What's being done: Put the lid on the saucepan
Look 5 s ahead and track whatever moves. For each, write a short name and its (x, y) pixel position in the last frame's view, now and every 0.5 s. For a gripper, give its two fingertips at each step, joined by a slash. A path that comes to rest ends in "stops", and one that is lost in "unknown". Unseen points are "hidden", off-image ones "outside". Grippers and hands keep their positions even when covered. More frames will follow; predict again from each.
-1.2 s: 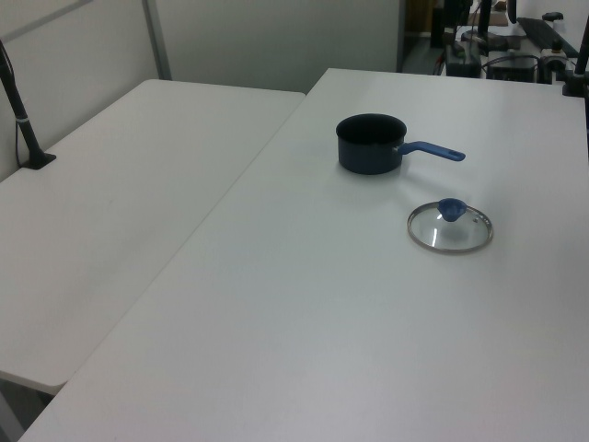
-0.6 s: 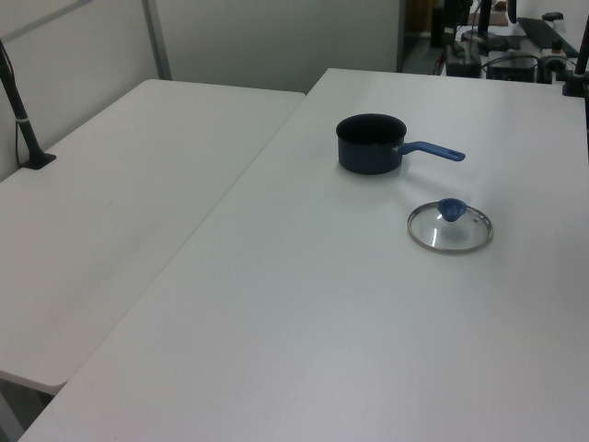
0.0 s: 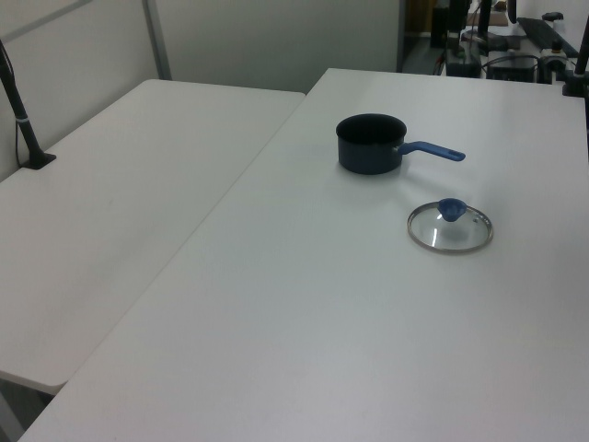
glass lid with blue knob: (450, 225) (450, 225) (450, 225) (450, 226) (449, 228) (449, 226) (444, 163) (400, 111) (369, 106) (367, 119) (371, 125)
gripper: (460, 30)/(454, 49) (468, 102)/(473, 124) (461, 167)/(458, 189) (455, 193)/(450, 215) (451, 207)/(447, 226) (450, 207)/(447, 223) (446, 141)/(442, 156) (404, 82)/(394, 93) (375, 92)/(362, 103) (375, 103)/(362, 114) (380, 107)/(366, 120)

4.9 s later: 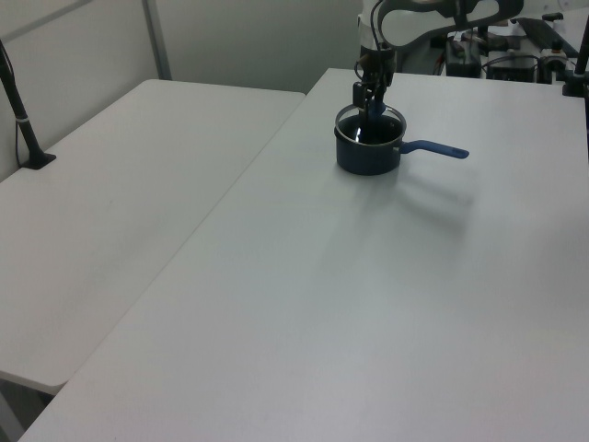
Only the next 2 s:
gripper: (378, 107)/(365, 118) (384, 103)/(365, 120) (395, 74)/(370, 88) (451, 31)/(425, 46) (454, 43)/(435, 60)

